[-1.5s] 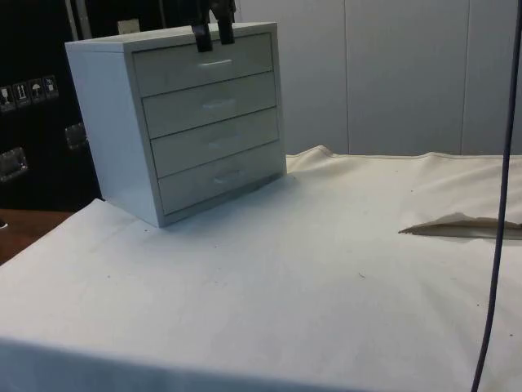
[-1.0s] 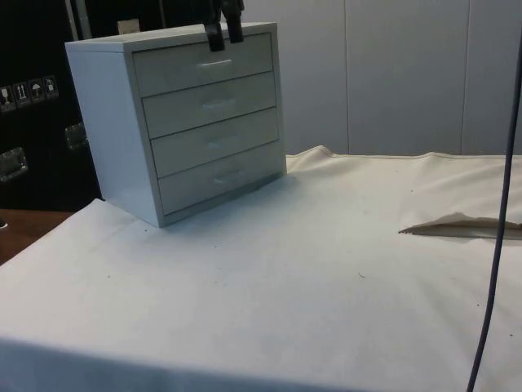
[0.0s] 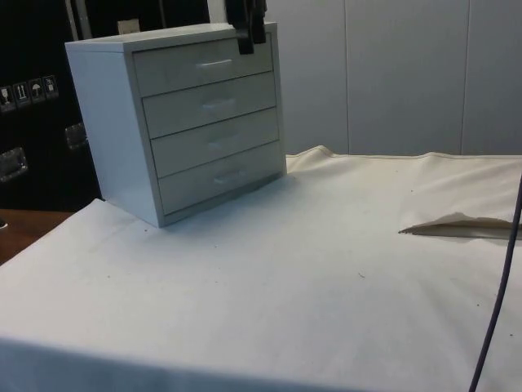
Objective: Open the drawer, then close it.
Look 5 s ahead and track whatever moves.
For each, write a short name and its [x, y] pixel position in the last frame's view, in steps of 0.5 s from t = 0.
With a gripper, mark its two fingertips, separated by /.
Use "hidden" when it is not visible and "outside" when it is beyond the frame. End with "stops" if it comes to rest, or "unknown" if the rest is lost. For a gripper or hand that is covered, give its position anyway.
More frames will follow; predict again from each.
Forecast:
black two-finger gripper: [246, 52]/[259, 42] [254, 56]/[263, 45] [263, 59]/[266, 48] [271, 62]/[270, 51] [277, 63]/[275, 52] [282, 63]/[278, 54] [283, 64]/[279, 56] [281, 66]/[277, 58] [276, 68]/[273, 60] [270, 69]/[270, 62] [263, 75]/[260, 69]

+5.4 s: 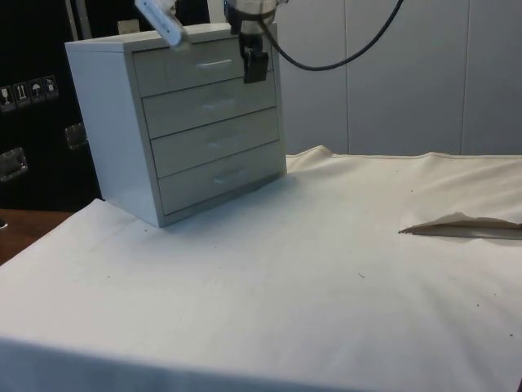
black two-finger gripper: [256, 80]/[250, 75] [245, 86]/[241, 77] [230, 85]/[227, 69] [226, 90]/[223, 67] [223, 96]/[220, 67] [223, 100]/[220, 70] [223, 92]/[220, 68] [223, 80]/[219, 68] [224, 78]/[220, 68] [229, 78]/[224, 70] [235, 77]/[230, 69]

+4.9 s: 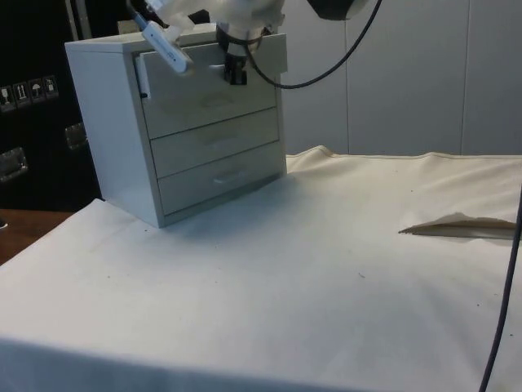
white drawer with handle: [213, 66] [217, 64] [222, 67] [225, 70] [229, 73] [232, 73] [234, 73] [232, 77] [232, 82] stops
black two-finger gripper: [233, 78]/[228, 69] [243, 75]/[237, 66] [254, 80]/[246, 71] [262, 84]/[254, 76] [271, 88]/[263, 81] [282, 89]/[274, 81] [292, 90]/[282, 78] [298, 106]/[283, 75] [306, 120]/[287, 78] [312, 130]/[293, 85] [310, 118]/[300, 98]

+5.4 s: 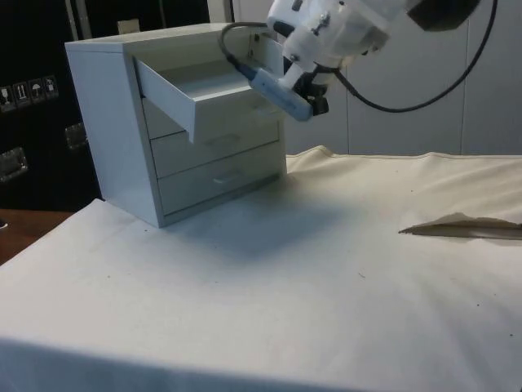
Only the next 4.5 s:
white drawer with handle: [232, 87] [228, 84] [223, 74] [218, 67] [213, 66] [209, 65] [206, 65] stops
black two-finger gripper: [300, 107]/[294, 97] [279, 93]/[272, 86] [263, 72]/[258, 68] [250, 58]/[246, 54] [238, 55]/[235, 50] [232, 53]/[229, 49] [228, 52]/[225, 48] [226, 48]/[222, 44] [226, 38]/[221, 34] [226, 29]/[221, 25]

